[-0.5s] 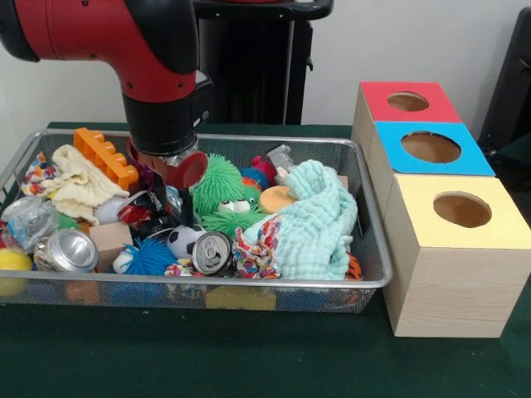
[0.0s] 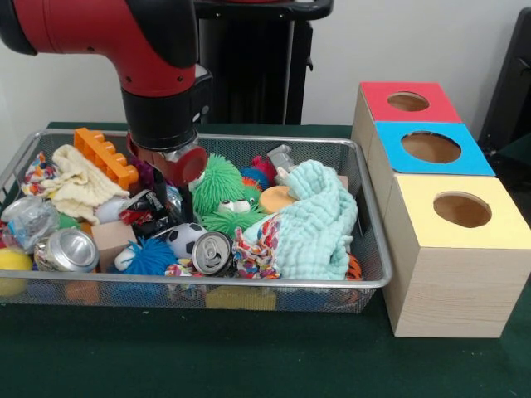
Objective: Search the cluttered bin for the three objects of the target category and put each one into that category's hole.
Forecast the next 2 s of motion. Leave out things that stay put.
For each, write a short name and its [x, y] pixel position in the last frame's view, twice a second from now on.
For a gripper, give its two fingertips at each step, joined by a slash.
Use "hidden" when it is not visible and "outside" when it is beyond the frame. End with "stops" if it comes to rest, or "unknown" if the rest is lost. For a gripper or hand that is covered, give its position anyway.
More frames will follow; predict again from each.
gripper: [180, 219]/[160, 206] [177, 206]/[157, 190] [200, 181]/[177, 164] [236, 165]/[208, 146] [265, 160]/[235, 140]

